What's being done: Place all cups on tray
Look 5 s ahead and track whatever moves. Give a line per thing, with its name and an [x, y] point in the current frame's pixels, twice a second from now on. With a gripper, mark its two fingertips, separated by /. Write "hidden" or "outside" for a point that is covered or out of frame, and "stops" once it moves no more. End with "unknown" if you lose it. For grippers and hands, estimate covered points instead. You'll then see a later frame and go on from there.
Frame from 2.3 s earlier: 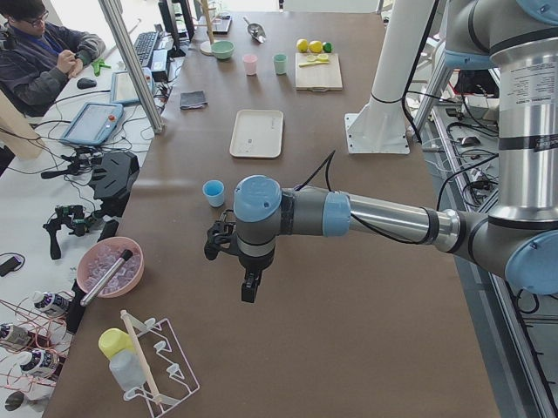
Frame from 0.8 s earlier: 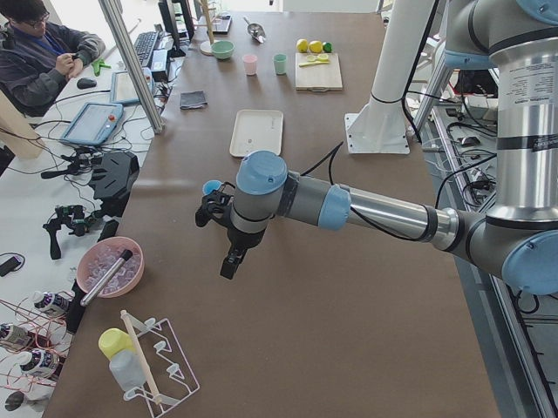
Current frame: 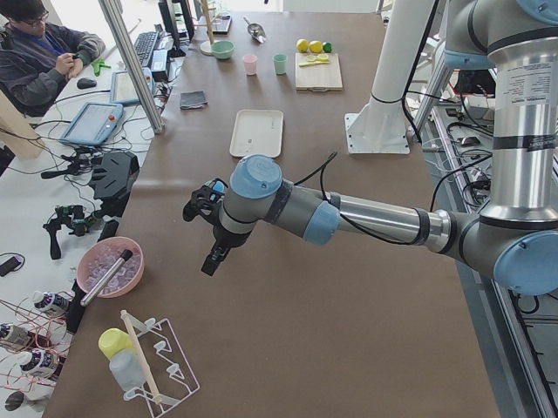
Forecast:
blue cup: [214, 193] hidden [214, 193] [214, 193] [214, 193] [214, 191] [214, 188] [222, 172] [232, 154] [242, 137] [244, 137]
robot's left gripper: [209, 270]/[228, 243] [209, 251]/[222, 224] [206, 222]/[213, 198] [202, 212]/[208, 190] [201, 208]/[207, 188] [209, 205]/[214, 191] [213, 196]/[213, 195] [211, 169]/[211, 169] [230, 146]/[230, 145] [242, 141]/[242, 140] [243, 143]/[243, 138]
robot's right gripper: [266, 7]/outside [254, 25]/[252, 18] [251, 49]/[250, 41] stops

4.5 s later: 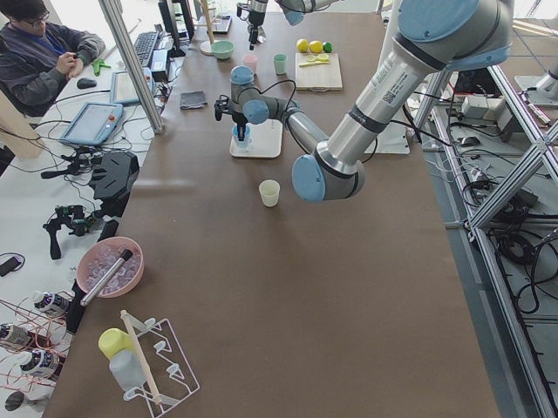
robot's left gripper: [241, 141]/[241, 140] [243, 143]/[244, 139] [229, 146]/[231, 130] [219, 162]/[225, 145] [218, 164]/[224, 147] stops
robot's right gripper: [252, 52]/[251, 44] [252, 52]/[252, 44] [258, 52]/[257, 44] [278, 51]/[277, 42] [283, 62]/[281, 53] [282, 65]/[281, 62] [280, 64]/[280, 64] [276, 81]/[276, 81] [279, 102]/[279, 102] [276, 110]/[276, 109] [270, 109]/[271, 104]

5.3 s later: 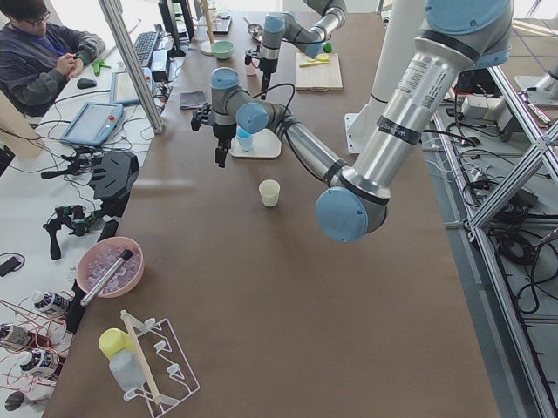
cream cup: [269, 192] [271, 192] [274, 191] [275, 190] [273, 192] [269, 190] [262, 166] [263, 156] [264, 146] [265, 138] [265, 138]
robot's left gripper: [222, 167]/[228, 150] [242, 178]/[245, 160] [268, 195]/[271, 177] [272, 207]/[275, 190] [269, 212]/[272, 197] [269, 202]/[270, 197] [262, 172]/[262, 171] [258, 147]/[258, 147] [264, 143]/[264, 142] [263, 146]/[263, 135] [242, 155]/[244, 138]
robot's right gripper: [264, 102]/[265, 93] [251, 76]/[252, 67] [253, 59]/[252, 51] stops

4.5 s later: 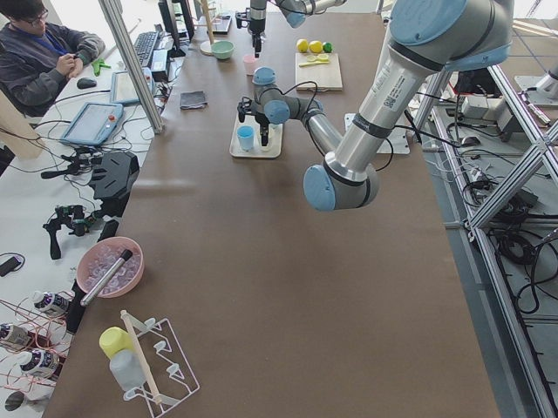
robot's left gripper: [264, 146]/[264, 136] [243, 152]/[245, 135] [236, 173]/[240, 156] stops
robot's right gripper: [258, 60]/[256, 50] [255, 58]/[253, 48] [248, 62]/[246, 54] [248, 60]/[246, 53] [251, 62]/[250, 59] [249, 61]/[249, 61] [247, 77]/[247, 77] [252, 99]/[252, 99] [255, 106]/[255, 105] [252, 105]/[254, 99] [247, 83]/[249, 74]

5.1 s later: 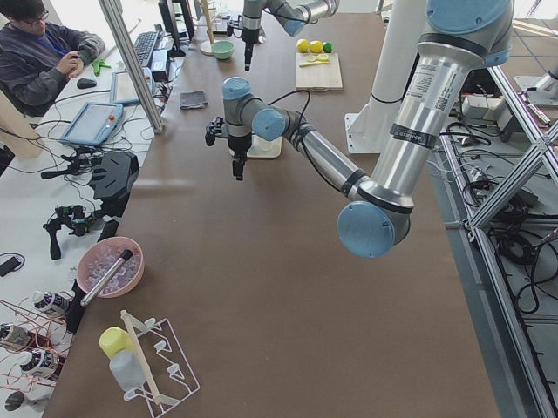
robot's left gripper: [239, 180]/[244, 163] [233, 224]/[241, 203] [253, 296]/[260, 265] [279, 322]/[282, 288] [275, 324]/[277, 290] [267, 320]/[269, 286] [264, 318]/[268, 284] [264, 317]/[268, 283] [263, 316]/[267, 282] stops
robot's right gripper: [248, 72]/[249, 63] [255, 37]/[253, 28] [271, 17]/[267, 8] [279, 17]/[276, 9] [280, 18]/[278, 10] [281, 18]/[278, 10] [281, 18]/[278, 10] [282, 18]/[279, 10] [285, 18]/[283, 10] stops

